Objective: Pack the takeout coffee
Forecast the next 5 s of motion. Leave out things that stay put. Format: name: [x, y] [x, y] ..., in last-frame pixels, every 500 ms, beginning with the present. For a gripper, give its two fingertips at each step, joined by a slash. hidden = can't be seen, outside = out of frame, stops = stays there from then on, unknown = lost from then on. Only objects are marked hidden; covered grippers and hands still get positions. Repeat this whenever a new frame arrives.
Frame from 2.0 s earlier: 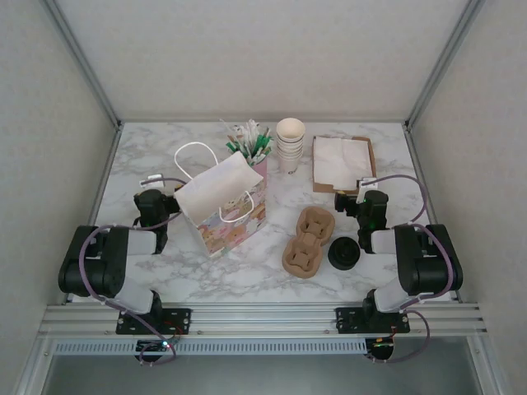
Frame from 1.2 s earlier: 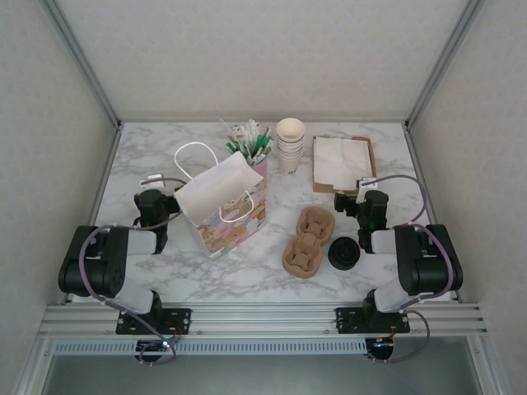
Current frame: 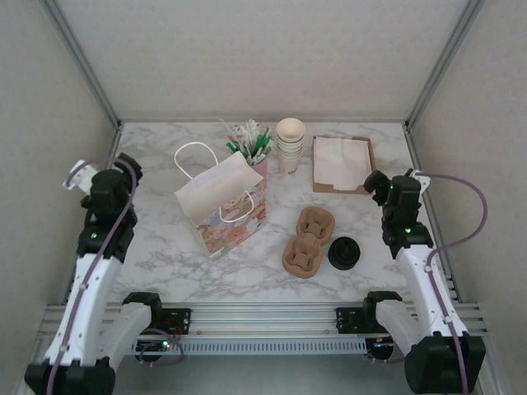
black paper coffee cup: [290, 137] [290, 137] [290, 137] [290, 137] [290, 137] [290, 137] [290, 137] [291, 127] [293, 114] [297, 126] [285, 196]
robot's left gripper: [97, 186]/[120, 159] [123, 185]/[149, 167] [122, 194]/[147, 178] [125, 200]/[147, 182] stops
robot's right gripper: [378, 176]/[402, 196] [366, 176]/[390, 196] [340, 147]/[362, 162] [328, 146]/[340, 157] [310, 135]/[318, 141] [300, 129]/[306, 135] [302, 131]/[305, 133] [305, 132]/[305, 133] [307, 118]/[307, 118] [332, 104]/[332, 104] [322, 201]/[322, 201]

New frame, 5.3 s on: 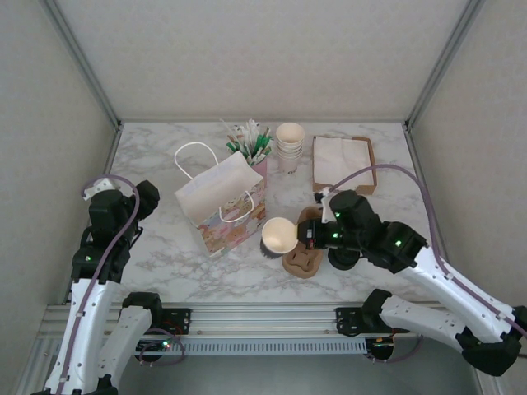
black paper coffee cup: [278, 238] [265, 234] [253, 231] [250, 230] [258, 234] [263, 237] stops
robot's left gripper: [126, 201]/[146, 185] [143, 211]/[160, 200] [148, 232]/[160, 220] [167, 253]/[177, 241] [174, 253]/[184, 242] [174, 253]/[184, 241] [175, 254]/[185, 243] [182, 254]/[193, 244] stops
robot's right gripper: [296, 231]/[296, 231] [274, 241]/[274, 241] [271, 230]/[271, 230] [262, 222]/[262, 222] [276, 229]/[276, 229] [277, 232]/[280, 233] [287, 231]/[296, 231] [338, 228]/[367, 237] [338, 244]/[362, 256] [336, 245]/[359, 256] [336, 248]/[359, 258]

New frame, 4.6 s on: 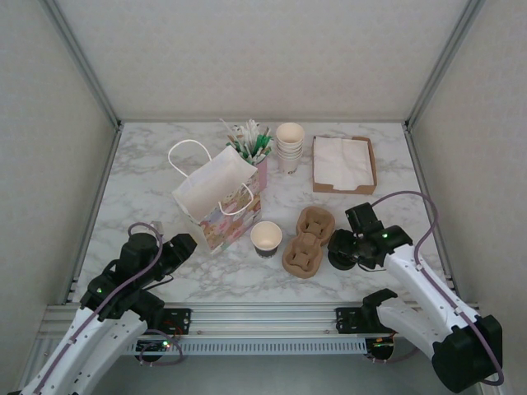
black cup lid: [344, 251] [344, 251] [341, 248] [334, 243] [327, 238] [305, 236] [274, 236] [268, 235] [266, 235] stops
robot's right gripper: [336, 246]/[359, 256] [335, 248]/[358, 258] [335, 247]/[357, 256] [337, 247]/[357, 255] [337, 238]/[358, 246] [291, 240]/[313, 237] [264, 237]/[286, 232] [260, 237]/[281, 231] [259, 238]/[280, 232] [256, 237]/[278, 232] [255, 237]/[276, 231]

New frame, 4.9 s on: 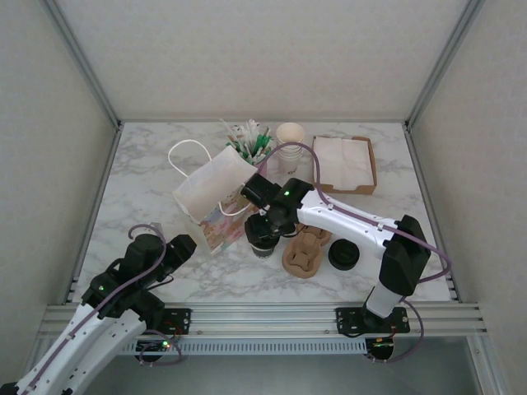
black paper coffee cup: [263, 239] [263, 239] [263, 239] [264, 239] [274, 231] [283, 211] [287, 197] stops
black cup lid: [263, 235] [263, 235] [263, 235] [264, 234] [274, 225] [283, 205] [288, 190] stops
robot's left gripper: [179, 251]/[192, 240] [179, 251]/[191, 240] [178, 251]/[191, 240] [178, 250]/[190, 240] [177, 250]/[190, 240] [176, 252]/[189, 241] [174, 250]/[187, 239] [174, 250]/[187, 239] [170, 248]/[183, 237] [165, 246]/[179, 234] [165, 247]/[178, 235]
robot's right gripper: [255, 236]/[276, 231] [254, 238]/[276, 232] [256, 240]/[276, 232] [258, 237]/[278, 232] [264, 235]/[284, 229] [279, 206]/[300, 205] [279, 192]/[300, 191] [277, 186]/[301, 185] [286, 180]/[309, 181] [312, 227]/[328, 231] [304, 239]/[318, 243]

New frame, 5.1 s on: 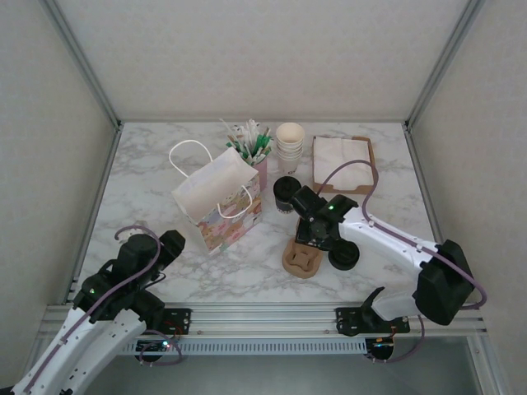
patterned paper bag: [219, 201] [219, 201] [219, 201] [219, 201] [219, 201] [219, 201] [219, 201] [220, 201] [224, 201] [232, 204] [240, 207]
brown pulp cup carrier: [309, 241] [309, 241] [309, 240] [311, 236] [313, 232] [316, 223] [317, 214] [315, 208] [315, 203] [315, 197] [316, 191]
robot's left gripper: [165, 247]/[178, 235] [162, 245]/[175, 233] [161, 243]/[174, 231] [146, 234]/[161, 223] [141, 193]/[176, 187] [159, 171]/[195, 175] [174, 183]/[198, 185] [181, 187]/[190, 188] [190, 193]/[190, 193] [202, 207]/[202, 207] [218, 220]/[218, 220]
robot's right gripper: [303, 239]/[317, 243] [303, 238]/[316, 241] [304, 237]/[316, 240] [306, 235]/[317, 238] [309, 228]/[320, 230] [312, 217]/[323, 218] [313, 214]/[324, 215] [311, 208]/[322, 208] [310, 203]/[321, 202] [311, 197]/[322, 196] [312, 190]/[323, 190]

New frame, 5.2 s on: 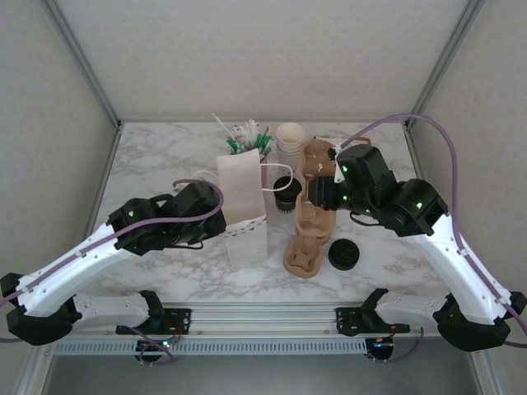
brown pulp cup carrier: [316, 188] [294, 179] [272, 169] [252, 167] [242, 177] [241, 184] [239, 187] [240, 189] [242, 190] [243, 193] [245, 197]
robot's left gripper: [221, 220]/[222, 220] [202, 219]/[226, 210] [162, 192]/[194, 181] [171, 193]/[196, 183] [179, 202]/[198, 194] [182, 203]/[199, 196] [184, 204]/[201, 197] [184, 205]/[201, 198] [177, 205]/[198, 195] [175, 204]/[195, 194] [176, 198]/[191, 191]
robot's right gripper: [312, 188]/[324, 188] [317, 176]/[327, 176] [286, 167]/[297, 165] [243, 166]/[255, 164] [235, 175]/[247, 172] [236, 183]/[247, 180] [230, 185]/[241, 181] [229, 180]/[240, 176] [231, 181]/[242, 177] [237, 191]/[248, 188] [241, 195]/[252, 192]

